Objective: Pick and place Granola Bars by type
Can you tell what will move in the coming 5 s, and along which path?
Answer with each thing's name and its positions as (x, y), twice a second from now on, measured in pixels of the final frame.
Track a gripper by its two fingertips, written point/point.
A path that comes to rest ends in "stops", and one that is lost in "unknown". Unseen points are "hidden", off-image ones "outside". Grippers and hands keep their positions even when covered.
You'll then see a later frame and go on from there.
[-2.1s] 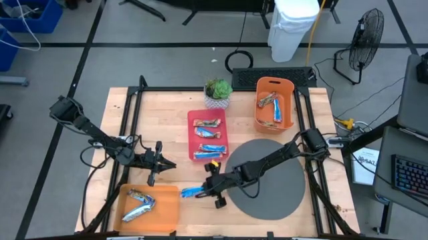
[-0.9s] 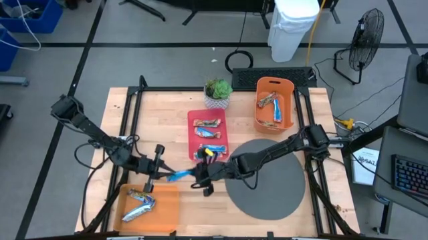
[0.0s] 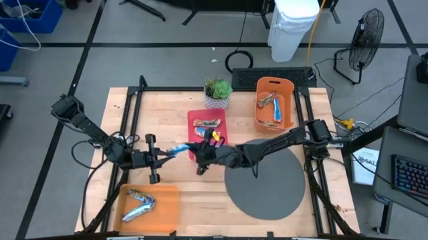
blue wrapped granola bar: (179, 148) (195, 134) (200, 129) (201, 125) (202, 125) (201, 124) (201, 125) (199, 127) (187, 132) (167, 147) (162, 146)
robot's left gripper: (174, 154)/(175, 156) (173, 151)/(173, 153) (181, 130)/(183, 137) (191, 120)/(194, 131) (199, 120)/(203, 131) (197, 119)/(201, 130) (197, 123)/(200, 129) (197, 129)/(198, 130) (186, 131)/(186, 131) (166, 148)/(166, 149) (161, 144)/(162, 144)
robot's right gripper: (187, 144)/(187, 144) (198, 131)/(198, 131) (203, 126)/(203, 125) (203, 121)/(203, 120) (203, 121)/(203, 121) (203, 121)/(203, 120) (203, 121)/(203, 120) (202, 122)/(202, 121) (205, 129)/(207, 116) (241, 127)/(243, 115) (254, 134)/(255, 123)

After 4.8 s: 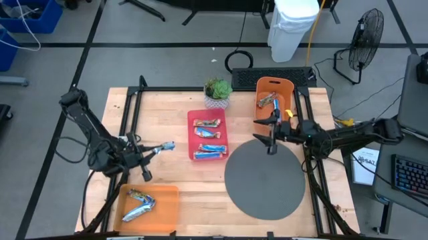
blue wrapped granola bar: (164, 147) (159, 143) (154, 143) (152, 165) (149, 187) (148, 205) (154, 209) (160, 212) (161, 215) stops
robot's left gripper: (163, 147)/(163, 148) (159, 142)/(160, 142) (154, 142)/(154, 142) (152, 146)/(153, 147) (155, 178)/(155, 179) (156, 213)/(156, 214) (153, 220)/(153, 220) (154, 217)/(154, 222) (175, 191)/(176, 196) (185, 172)/(185, 176) (174, 149)/(174, 153)
robot's right gripper: (252, 131)/(254, 119) (263, 129)/(265, 118) (264, 126)/(268, 117) (263, 129)/(267, 121) stops

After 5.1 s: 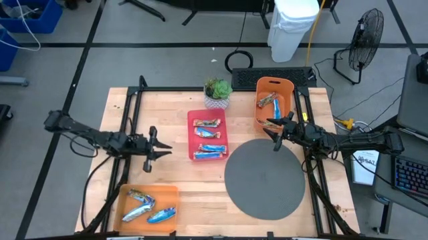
robot's left gripper: (173, 148)/(172, 152) (168, 145)/(168, 149) (168, 143)/(167, 147) (169, 136)/(169, 140) (169, 133)/(169, 137) stops

